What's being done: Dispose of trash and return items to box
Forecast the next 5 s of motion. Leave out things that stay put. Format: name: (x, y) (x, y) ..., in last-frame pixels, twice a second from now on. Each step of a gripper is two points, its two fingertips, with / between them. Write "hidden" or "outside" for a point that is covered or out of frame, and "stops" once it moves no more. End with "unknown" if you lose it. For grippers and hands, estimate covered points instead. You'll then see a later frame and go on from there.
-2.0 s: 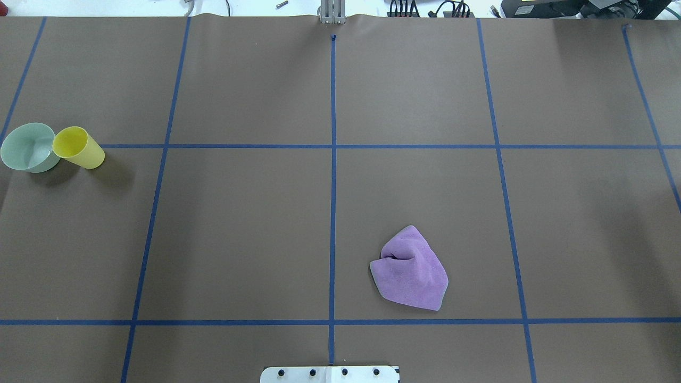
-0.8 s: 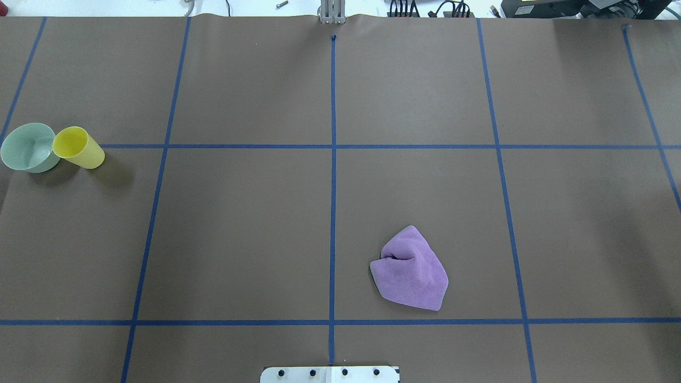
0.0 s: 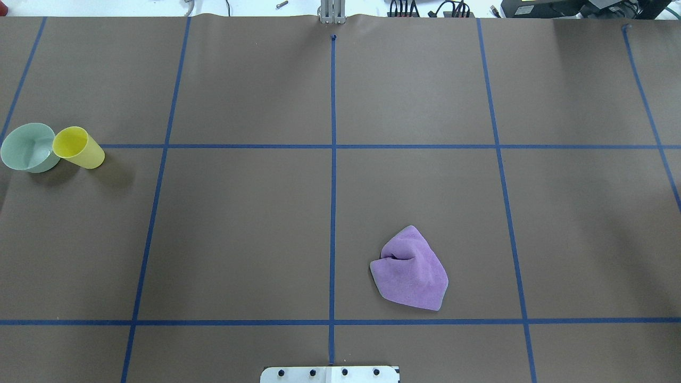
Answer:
yellow cup: (79, 148) (79, 148) (79, 148) (79, 148) (79, 148) (78, 147) (72, 142) (54, 135) hidden hidden hidden
left gripper: outside outside outside (58, 118)/(56, 125) (71, 129)/(68, 135) (70, 133)/(68, 139) (57, 131)/(56, 137) (34, 126)/(33, 132) outside outside outside

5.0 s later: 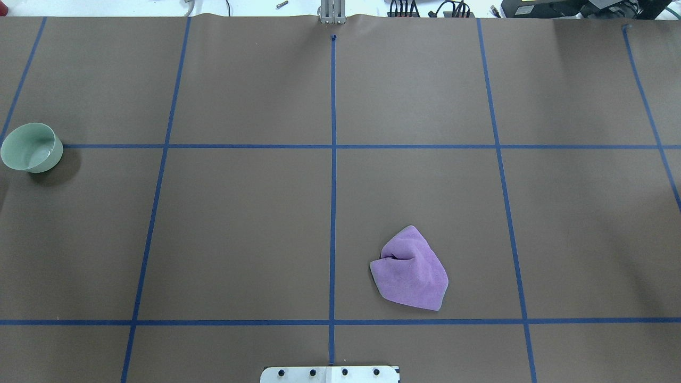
pale green bowl: (31, 148) (31, 148) (31, 148) (31, 148) (31, 148) (31, 148) (31, 148) (32, 148) (35, 149) (31, 131) (11, 114)
left gripper: outside outside outside outside outside outside outside (29, 133)/(27, 140) (45, 139)/(43, 144) (27, 125)/(25, 131) outside

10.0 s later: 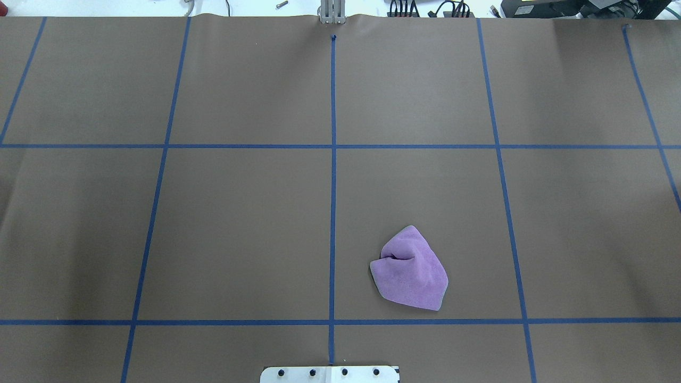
purple cloth: (410, 271) (410, 271) (410, 271) (410, 271) (410, 271) (410, 271) (410, 271) (410, 271) (409, 271) (408, 269) (414, 248)
right gripper: outside (600, 147)/(602, 157) (523, 191)/(524, 203) (453, 231)/(453, 245) (414, 240)/(412, 253) (393, 240)/(390, 253) (386, 245)/(382, 257) (384, 247)/(380, 258) (385, 245)/(381, 256) (387, 242)/(384, 253) (403, 224)/(400, 236)

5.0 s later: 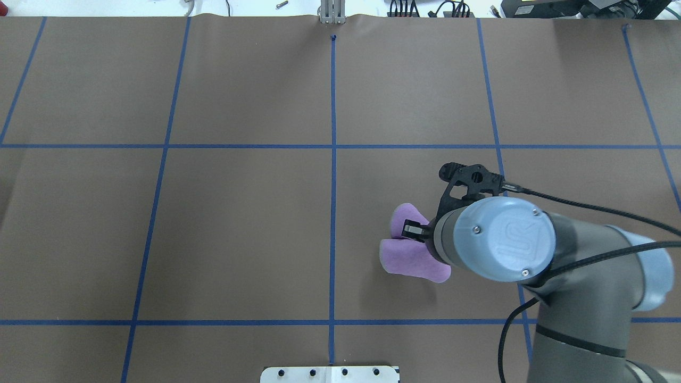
purple cloth: (415, 246) (493, 205) hidden hidden hidden hidden hidden hidden hidden hidden hidden
right gripper: (405, 222)/(402, 234) (491, 168)/(491, 181) outside outside outside outside outside outside outside outside outside

